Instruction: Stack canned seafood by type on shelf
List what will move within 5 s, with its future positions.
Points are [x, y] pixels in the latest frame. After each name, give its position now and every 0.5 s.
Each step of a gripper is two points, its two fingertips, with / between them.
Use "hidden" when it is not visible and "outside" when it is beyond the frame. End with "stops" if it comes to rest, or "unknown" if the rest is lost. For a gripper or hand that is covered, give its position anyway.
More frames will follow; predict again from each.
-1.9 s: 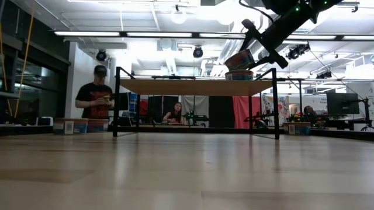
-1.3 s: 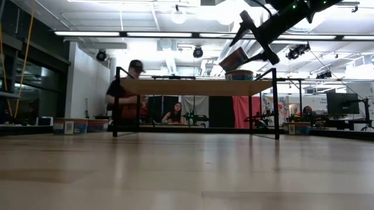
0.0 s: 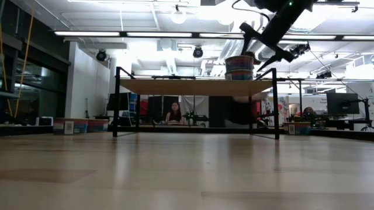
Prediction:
blue and pink seafood can: [297, 128] [297, 128] [297, 128] [297, 128] [297, 128] [297, 128] [297, 128] [299, 129] [303, 129] [309, 128] [321, 127]
robot's right gripper: [240, 59]/[256, 71] [272, 52]/[292, 54] [293, 83]/[304, 82] [289, 104]/[290, 104] [297, 115]/[297, 115] [296, 115]/[296, 115] [297, 121]/[297, 121] [299, 123]/[299, 123] [304, 125]/[304, 125] [313, 125]/[313, 125] [321, 124]/[321, 124]

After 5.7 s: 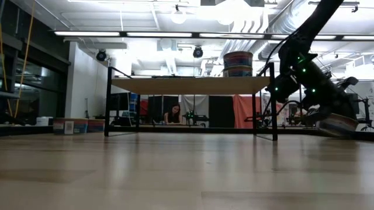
blue and pink seafood can: [337, 125] [337, 126] [335, 130] [335, 130] [335, 130] [342, 131] [339, 131] [345, 132] [351, 132] [354, 132] [354, 132]
robot's right gripper: [361, 127]/[361, 127] [352, 120]/[352, 120] [342, 107]/[342, 107] [341, 113]/[341, 113] [341, 121]/[341, 121] [352, 124]/[352, 124] [354, 124]/[354, 124] [367, 123]/[367, 123] outside outside [360, 124]/[360, 124]

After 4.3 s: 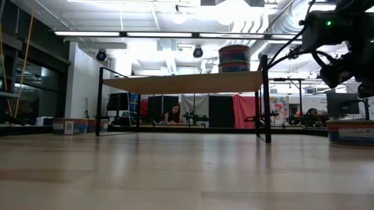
blue and pink seafood can: [234, 54] [234, 54] [234, 54] [234, 54] [234, 54] [232, 57] [231, 60] stops
blue and pink seafood can: [354, 132] [354, 132] [359, 133] [363, 135] [357, 135] [353, 135] [346, 135] [320, 135] [283, 135] [246, 135] [228, 130]
robot's left gripper: outside outside outside [155, 6]/[155, 6] [194, 89]/[194, 89] [208, 79]/[208, 79] [205, 63]/[205, 63] [169, 23]/[169, 23] [146, 18]/[146, 18] [179, 67]/[179, 67] [210, 102]/[210, 102]
robot's right gripper: outside [352, 116]/[352, 116] [372, 126]/[372, 126] outside [367, 131]/[367, 131] [366, 131]/[366, 131] [361, 130]/[361, 130] [323, 128]/[323, 128] [235, 98]/[235, 98] [293, 113]/[293, 113] [286, 137]/[286, 137]

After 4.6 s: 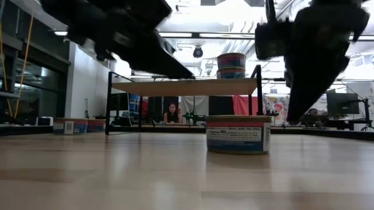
blue and pink seafood can: [238, 135] [226, 129] [213, 123] [193, 119] [183, 118] [191, 118] [198, 77] [209, 30] [225, 28] [231, 40] [232, 45]
robot's left gripper: [191, 78]/[191, 78] [209, 109]/[209, 109] [206, 123]/[206, 123] [167, 142]/[167, 142] [118, 88]/[118, 88] [107, 34]/[107, 34] outside outside outside stops
robot's right gripper: [289, 124]/[289, 124] [284, 139]/[284, 139] [265, 125]/[265, 125] [220, 55]/[220, 55] [197, 33]/[189, 46] [208, 83]/[181, 90] [212, 105]/[197, 105] [213, 21]/[211, 19] [227, 31]/[227, 25] [233, 42]/[232, 35] [231, 45]/[230, 40]

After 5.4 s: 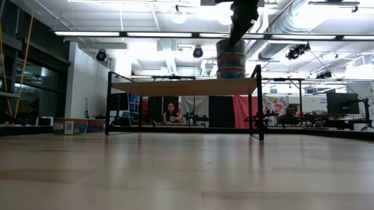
blue and pink seafood can: [231, 61] [231, 61] [231, 61] [231, 61] [230, 65] stops
blue and pink seafood can: [231, 47] [231, 47] [231, 47] [231, 47] [229, 52] [230, 55] stops
robot's left gripper: outside outside outside outside outside outside outside outside outside [102, 51]/[102, 51] [121, 64]/[121, 64]
robot's right gripper: [231, 47]/[231, 44] [231, 20]/[233, 23] [259, 58]/[259, 59] [249, 86]/[249, 86] [249, 91]/[249, 91] [251, 83]/[251, 83] outside outside outside [223, 128]/[223, 128] [213, 81]/[213, 81]

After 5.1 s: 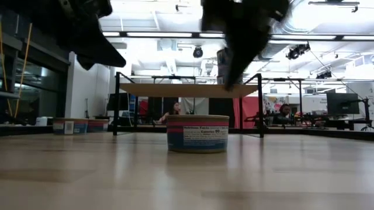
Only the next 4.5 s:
blue and pink seafood can: [198, 134] [197, 134] [195, 133] [187, 131] [179, 129] [177, 124] [176, 119] [166, 120] stops
robot's left gripper: [126, 64]/[126, 64] [169, 101]/[169, 101] [176, 119]/[176, 119] [172, 122]/[172, 122] [166, 127]/[166, 127] [162, 128]/[162, 128] [142, 125]/[142, 125] [88, 107]/[88, 107] [82, 111]/[82, 111] [86, 107]/[86, 107]
robot's right gripper: [230, 92]/[230, 92] [258, 131]/[258, 131] [232, 121]/[232, 121] [222, 136]/[222, 136] [205, 124]/[205, 124] [178, 75]/[178, 75] [180, 59]/[180, 59] [174, 56]/[176, 59] [169, 77]/[187, 87] [161, 103]/[181, 108]

